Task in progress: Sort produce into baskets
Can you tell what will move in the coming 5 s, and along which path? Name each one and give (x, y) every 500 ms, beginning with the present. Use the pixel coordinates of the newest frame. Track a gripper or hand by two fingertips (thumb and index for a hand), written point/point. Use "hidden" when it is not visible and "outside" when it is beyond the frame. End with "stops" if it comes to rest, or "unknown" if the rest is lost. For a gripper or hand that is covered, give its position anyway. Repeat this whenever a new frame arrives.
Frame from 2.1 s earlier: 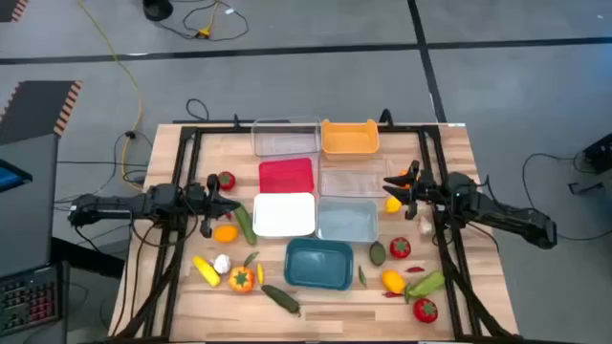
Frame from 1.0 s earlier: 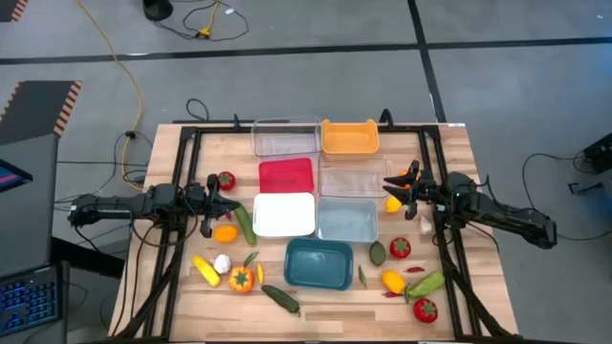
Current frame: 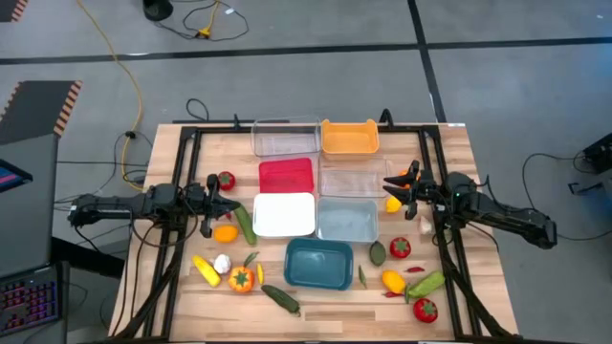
robot's right gripper: (383, 187)/(384, 180) (383, 187)/(384, 180) (383, 186)/(384, 179) (384, 187)/(385, 175) (386, 186)/(387, 173) (405, 159)/(414, 147) (417, 163)/(429, 152) (424, 167)/(432, 153) (419, 172)/(426, 155) (412, 175)/(419, 155) (410, 186)/(416, 168)

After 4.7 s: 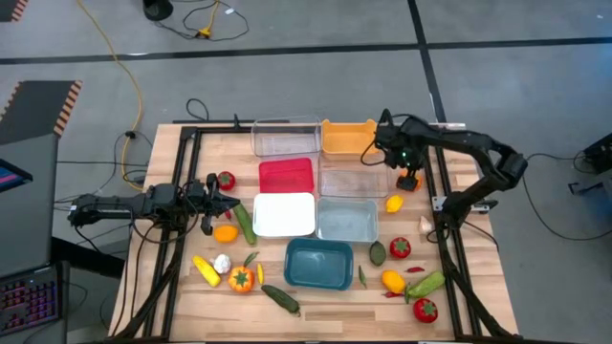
orange tomato: (409, 180) (411, 179) (413, 177) (413, 162) (390, 131) (337, 117) (309, 126) (304, 129) (296, 138) (291, 147) (298, 145)
hand on the right: outside outside outside outside outside (364, 340)/(374, 329) (344, 340)/(353, 329) (343, 336)/(349, 326) (343, 338)/(350, 326) (346, 342)/(354, 328) (359, 342)/(364, 334)
robot's left gripper: (241, 203)/(241, 203) (241, 203)/(241, 203) (241, 203)/(241, 203) (241, 203)/(241, 203) (241, 201)/(241, 201) (241, 201)/(241, 201) (240, 197)/(240, 197) (239, 189)/(239, 189) (235, 177)/(237, 184) (224, 162)/(229, 173) (207, 148)/(216, 157)
robot's right gripper: (414, 185)/(420, 166) (410, 185)/(417, 168) (413, 187)/(420, 172) (413, 173)/(420, 157) (395, 137)/(405, 120) (331, 123)/(339, 106) (304, 138)/(310, 120) (303, 139)/(309, 121) (304, 138)/(312, 118) (306, 138)/(313, 117) (316, 123)/(325, 101)

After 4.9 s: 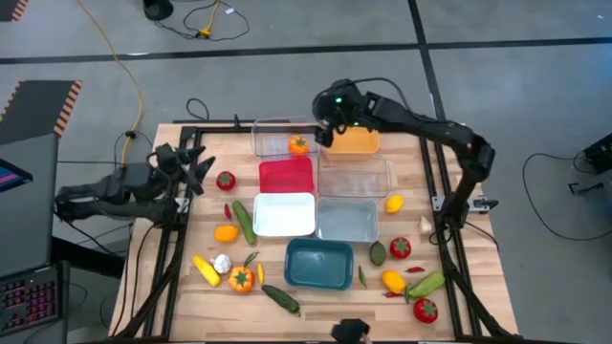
small red tomato: (226, 181) (226, 181) (226, 181) (226, 181) (226, 181) (226, 181) (228, 183) (229, 175) (236, 166) (262, 148) (278, 138)
robot's left gripper: (207, 148)/(216, 157) (209, 158)/(221, 166) (210, 161)/(222, 169) (216, 170)/(227, 179) (218, 174)/(230, 188) (218, 177)/(230, 193) (223, 174)/(234, 189) (224, 176)/(232, 187) (234, 157)/(243, 169) (269, 130)/(278, 143) (273, 128)/(282, 140)
robot's right gripper: (310, 125)/(318, 103) (336, 131)/(344, 107) (353, 149)/(361, 126) (360, 157)/(368, 134) (358, 164)/(364, 141) (357, 172)/(361, 148) (357, 174)/(360, 150) (359, 176)/(363, 151) (365, 179)/(369, 156) (366, 180)/(370, 157) (368, 186)/(372, 163)

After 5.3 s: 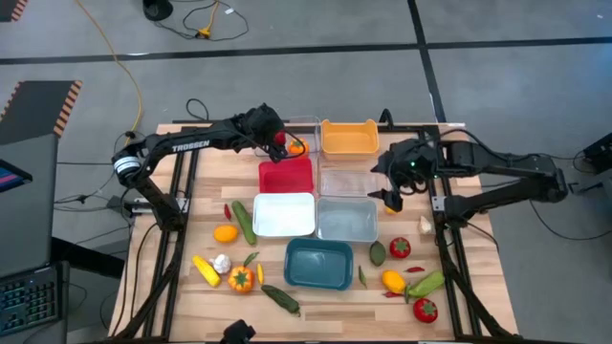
small red tomato: (276, 138) hidden hidden hidden hidden hidden (275, 151) stops
red tomato: (400, 247) (400, 247) hidden hidden hidden hidden hidden hidden hidden (312, 130) (306, 129)
robot's left gripper: (272, 127)/(283, 142) (271, 126)/(284, 144) (271, 126)/(284, 144) (271, 126)/(284, 144) (271, 126)/(284, 144) (271, 126)/(284, 144) (273, 124)/(285, 143) (276, 123)/(285, 145) (262, 137)/(267, 161) (238, 151)/(245, 174) (234, 179)/(239, 201)
robot's right gripper: (368, 195)/(371, 172) (385, 221)/(390, 200) (392, 247)/(398, 224) (397, 255)/(400, 231) (404, 255)/(402, 231) (404, 253)/(403, 230) (408, 250)/(408, 232) (391, 223)/(395, 206) (346, 170)/(351, 152) (311, 139)/(319, 123) (302, 136)/(311, 120)

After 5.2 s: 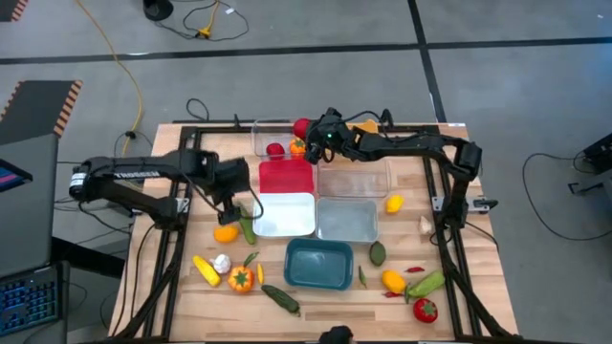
large orange tomato: (241, 279) (241, 279) (241, 279) hidden hidden hidden (269, 246) (270, 193) (277, 141) (274, 132) (273, 136)
robot's left gripper: (237, 193)/(240, 215) (243, 229)/(244, 253) (241, 258)/(240, 284) (241, 264)/(239, 291) (244, 266)/(243, 291) (245, 267)/(244, 289) (258, 258)/(258, 280) (272, 177)/(275, 199) (275, 131)/(280, 148) (271, 122)/(279, 139) (268, 119)/(278, 138)
robot's right gripper: (302, 137)/(310, 122) (302, 140)/(312, 121) (302, 141)/(313, 121) (302, 141)/(313, 121) (303, 135)/(315, 115) (319, 142)/(330, 118) (352, 180)/(359, 154) (361, 213)/(366, 187) (363, 233)/(370, 208) (374, 250)/(383, 226) (382, 269)/(390, 244)

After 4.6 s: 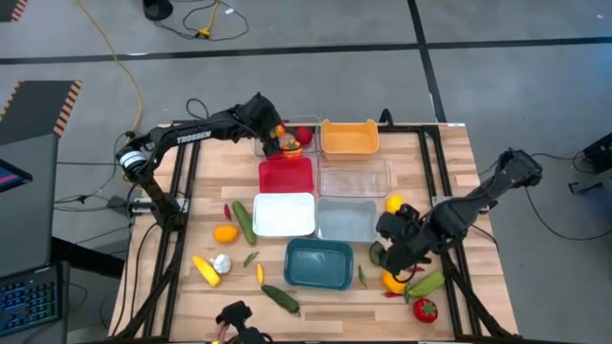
large red tomato: (425, 310) (425, 310) (425, 310) (425, 310) hidden hidden (404, 310) hidden hidden (405, 305) (404, 304)
robot's right gripper: (375, 253)/(385, 229) (384, 272)/(391, 246) (397, 291)/(404, 266) (404, 313)/(414, 289) (413, 329)/(429, 308) (418, 330)/(435, 310) (414, 330)/(432, 311) (403, 336)/(422, 318) (405, 337)/(425, 320) (395, 317)/(415, 301) (396, 312)/(416, 296)

